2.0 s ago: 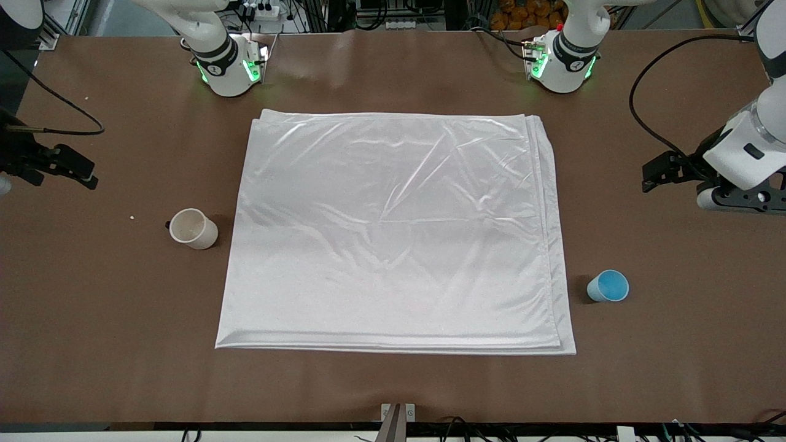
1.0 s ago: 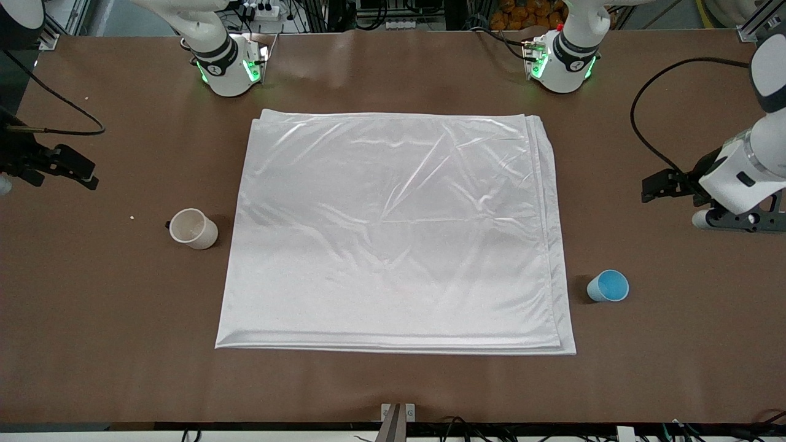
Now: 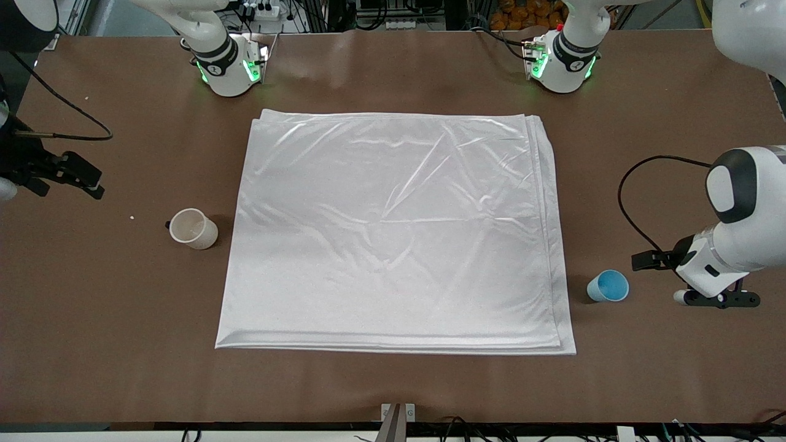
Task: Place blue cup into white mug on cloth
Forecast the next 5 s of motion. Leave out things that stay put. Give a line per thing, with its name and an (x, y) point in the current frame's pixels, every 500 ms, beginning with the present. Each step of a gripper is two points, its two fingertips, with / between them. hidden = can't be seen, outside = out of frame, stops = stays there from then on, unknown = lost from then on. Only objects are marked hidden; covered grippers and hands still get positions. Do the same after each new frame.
blue cup: (608, 286) (608, 286) (608, 286) (608, 286) (609, 287) (613, 290) (620, 293) (627, 294) (624, 291) (614, 289) (612, 290)
left gripper: (0, 195)/(44, 193) (0, 199)/(52, 195) (22, 210)/(75, 204) (64, 225)/(112, 213) (106, 236)/(142, 216) (128, 241)/(154, 213) (143, 242)/(162, 210) (152, 245)/(165, 209) (159, 243)/(169, 211) (166, 233)/(171, 217) (167, 228)/(169, 222)
right gripper: (678, 287)/(721, 287) (670, 295)/(711, 295) (659, 302)/(699, 302) (645, 303)/(677, 303) (624, 291)/(635, 293) (627, 293)/(633, 294) (634, 296)/(640, 297) (643, 296)/(649, 298) (642, 294)/(648, 294) (632, 292)/(639, 292) (630, 292)/(636, 292)

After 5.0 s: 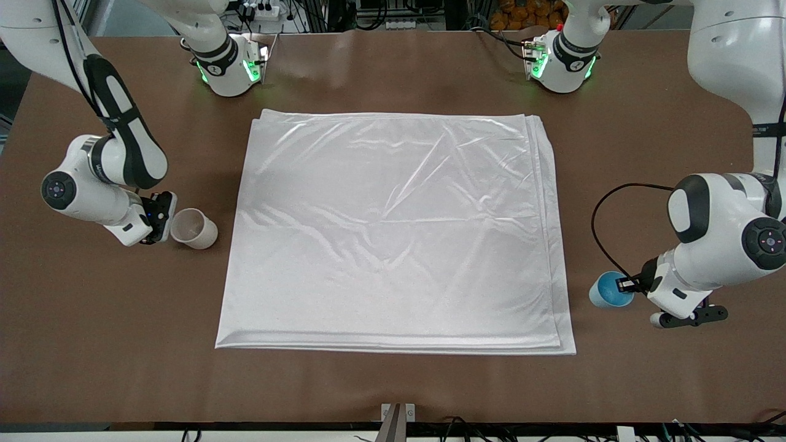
blue cup: (612, 290) (607, 289) (588, 286) (565, 283) (533, 276) (500, 266) (474, 256) (442, 240) (407, 223) (385, 219) (379, 219)
white mug: (193, 228) (183, 236) (231, 232) (293, 231) (348, 232) (374, 224) stops
left gripper: (167, 228)/(169, 222) (155, 233)/(157, 226) (205, 232)/(206, 224) (269, 231)/(270, 223) (329, 232)/(330, 224) (353, 224)/(355, 217) (359, 225)/(360, 217) (350, 227)/(356, 208) (313, 216)/(333, 184) (246, 184)/(279, 150) (173, 171)/(208, 146)
right gripper: (630, 292)/(636, 292) (625, 291)/(631, 291) (606, 289)/(612, 288) (581, 287)/(588, 285) (548, 279)/(554, 276) (515, 269)/(521, 266) (488, 258)/(494, 256) (455, 242)/(461, 240) (421, 226)/(427, 224) (397, 220)/(403, 219) (392, 221)/(398, 220)

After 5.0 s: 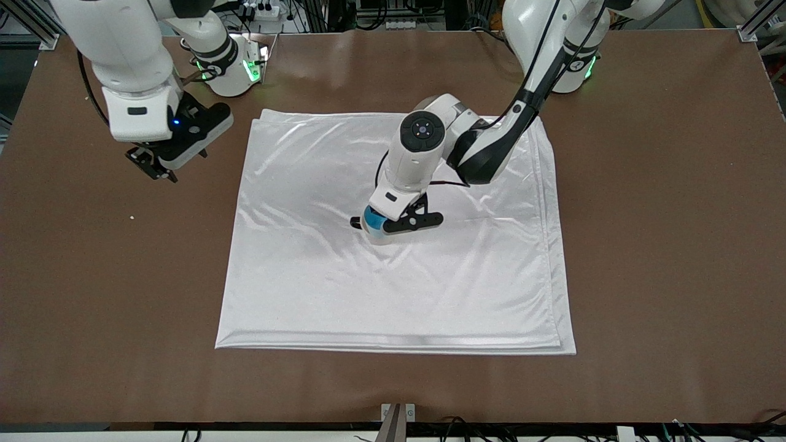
left gripper: (173, 171)/(208, 146) (123, 168)/(160, 147) (97, 171)/(138, 153) (59, 170)/(108, 160) (21, 169)/(75, 166) (22, 173)/(76, 169) (25, 172)/(79, 168) (2, 173)/(57, 169) (0, 174)/(50, 172) stops
right gripper: (392, 221)/(398, 220) (387, 220)/(393, 219) (389, 223)/(395, 222) (387, 224)/(403, 221) (403, 233)/(429, 227) (489, 277)/(519, 268) (580, 303)/(614, 295) (641, 297)/(680, 293) (647, 262)/(690, 260) (661, 228)/(709, 227) (710, 196)/(763, 198)

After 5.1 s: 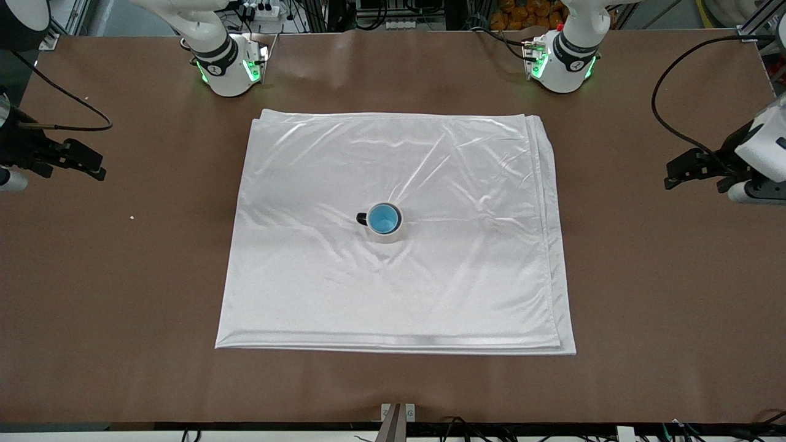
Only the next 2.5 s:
right gripper: (720, 189)/(774, 193) (722, 178)/(775, 183) (722, 167)/(775, 174) (731, 165)/(784, 171) stops

